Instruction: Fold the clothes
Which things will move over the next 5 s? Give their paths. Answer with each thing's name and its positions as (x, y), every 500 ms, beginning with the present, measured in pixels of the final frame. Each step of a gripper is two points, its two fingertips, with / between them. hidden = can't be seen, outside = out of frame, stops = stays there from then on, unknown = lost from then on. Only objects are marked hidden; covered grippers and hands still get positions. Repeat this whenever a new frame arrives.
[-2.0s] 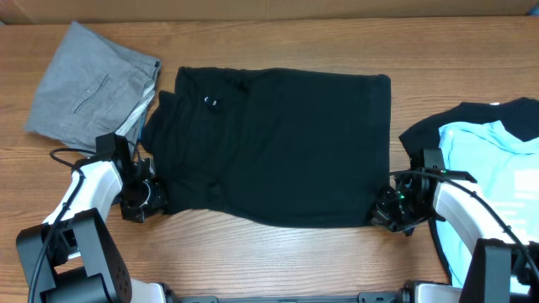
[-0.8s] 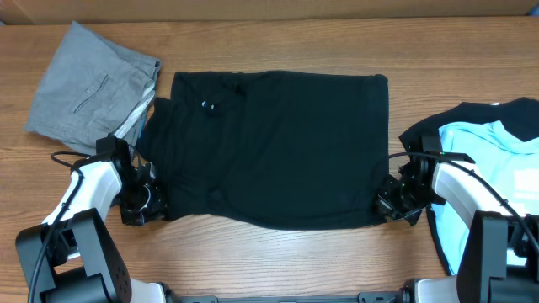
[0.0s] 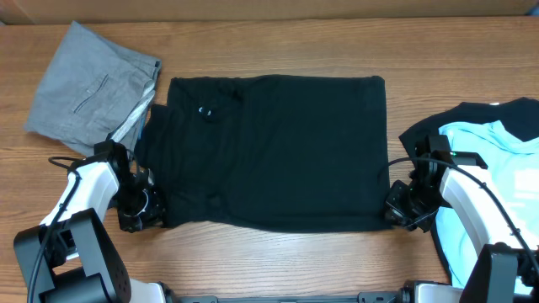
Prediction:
black t-shirt: (266, 153) (266, 153) (266, 153) (266, 154) (265, 155) (264, 157) (264, 159) (264, 160) (264, 156) (264, 149) (268, 141)
robot's left gripper: (164, 223)/(164, 223) (164, 224)/(164, 223) (164, 223)/(164, 223) (164, 225)/(164, 225) (164, 225)/(164, 225) (163, 229)/(163, 229) (159, 230)/(160, 230) (159, 230)/(159, 230) (154, 223)/(155, 222) (153, 213)/(153, 213) (162, 175)/(162, 175)
robot's right gripper: (385, 221)/(391, 226) (376, 217)/(389, 226) (381, 223)/(381, 223) (376, 210)/(390, 222) (379, 223)/(379, 223) (381, 243)/(382, 243) (373, 238)/(389, 252) (374, 245)/(375, 246) (383, 226)/(383, 226) (383, 204)/(383, 204) (382, 183)/(383, 183)

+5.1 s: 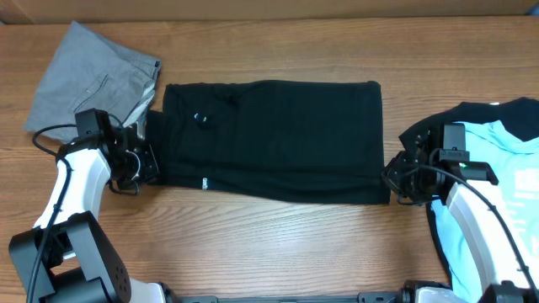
black t-shirt: (269, 140) (270, 136) (270, 136) (270, 136) (270, 136) (270, 136) (280, 145) (284, 148) (284, 148) (276, 156) (274, 158)
robot's left gripper: (163, 169)/(163, 169) (163, 152)/(165, 152) (158, 155)/(164, 152) (156, 172)/(174, 164) (182, 160)/(189, 159) (177, 179)/(181, 179) (158, 197)/(162, 196) (154, 175)/(175, 169) (175, 174)/(195, 168) (180, 195)/(180, 195) (152, 192)/(168, 188)
robot's right gripper: (382, 180)/(382, 180) (381, 158)/(381, 158) (380, 148)/(381, 150) (373, 152)/(390, 164) (372, 169)/(390, 180) (380, 186)/(381, 186) (395, 208)/(395, 208) (400, 158)/(425, 174) (399, 159)/(425, 176) (399, 159)/(425, 175) (396, 151)/(425, 168)

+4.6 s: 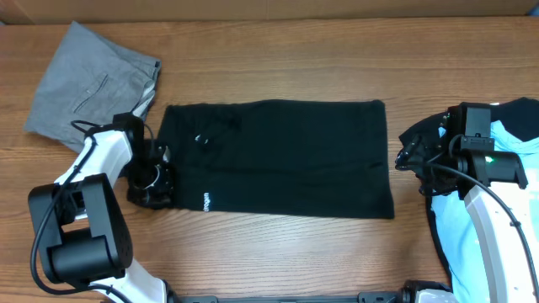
robot's left gripper: (171, 201)/(173, 201) (147, 179)/(165, 175) (187, 109)/(209, 112) (193, 134)/(214, 137) (190, 135)/(203, 137) (175, 138)/(177, 139) (157, 132)/(181, 135) (165, 124)/(193, 124) (153, 121)/(178, 115) (179, 126)/(192, 123) (182, 123)/(197, 121)
robot's right gripper: (399, 159)/(425, 175) (393, 149)/(422, 164) (393, 110)/(422, 123) (386, 119)/(414, 132) (385, 120)/(413, 133) (385, 119)/(413, 132) (386, 107)/(414, 119) (384, 100)/(414, 112) (383, 108)/(414, 121) stops

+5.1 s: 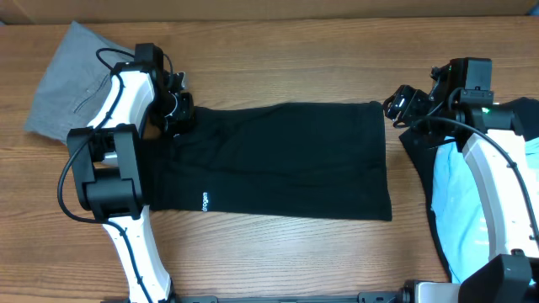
robot's left gripper: (183, 123)/(196, 121) (180, 122)/(195, 120) (190, 119)/(193, 119) (176, 106)/(176, 106) (170, 113)/(183, 108) (184, 103)/(184, 103) (183, 100)/(183, 100) (182, 100)/(183, 99) (182, 111)/(190, 107) (166, 116)/(180, 108) (163, 119)/(178, 110)
robot's right gripper: (383, 109)/(413, 125) (383, 109)/(413, 125) (383, 109)/(413, 125) (384, 107)/(414, 122) (387, 107)/(418, 122) (388, 106)/(418, 121) (389, 97)/(418, 111) (379, 84)/(404, 95) (368, 95)/(391, 107) (364, 101)/(381, 107) (364, 104)/(367, 104)

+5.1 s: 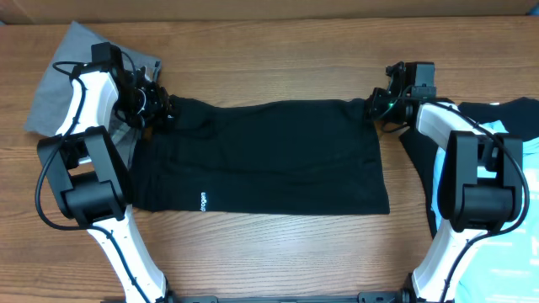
robot's left gripper: (163, 119)/(178, 110) (163, 120)/(178, 110) (163, 120)/(178, 111) (163, 120)/(178, 111) (163, 121)/(178, 112) (169, 101)/(185, 91) (196, 95)/(213, 94) (187, 94)/(203, 93) (195, 95)/(195, 95) (174, 96)/(191, 91) (180, 87)/(199, 84)
robot's right gripper: (367, 105)/(367, 105) (385, 104)/(392, 107) (370, 99)/(387, 104) (372, 107)/(372, 107) (399, 97)/(399, 97) (404, 100)/(404, 100) (405, 104)/(405, 104) stops

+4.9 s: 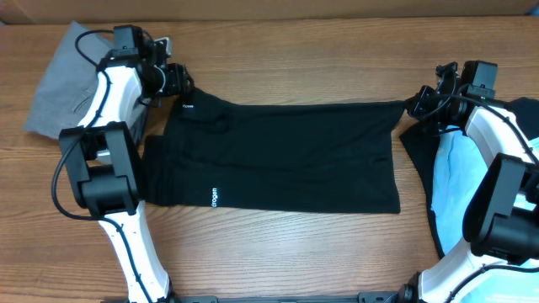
black t-shirt: (273, 156) (273, 156) (271, 156) (270, 156) (269, 161) (269, 169) (269, 172) (268, 174) stops
robot's left gripper: (176, 86)/(195, 82) (181, 90)/(202, 91) (189, 89)/(200, 90) (185, 94)/(186, 94) (175, 99)/(175, 99) (165, 133)/(165, 133) (160, 146)/(163, 146) (158, 161)/(160, 161) (147, 166)/(164, 164) (169, 134)/(178, 133) (191, 183)/(191, 183)
robot's right gripper: (405, 105)/(405, 106) (404, 108)/(404, 108) (404, 108)/(404, 108) (404, 109)/(404, 109) (404, 126)/(404, 126) (408, 141)/(408, 141) (407, 156)/(407, 156) (411, 166)/(411, 166) (409, 162)/(423, 170) (398, 152)/(411, 160) (396, 149)/(412, 158)

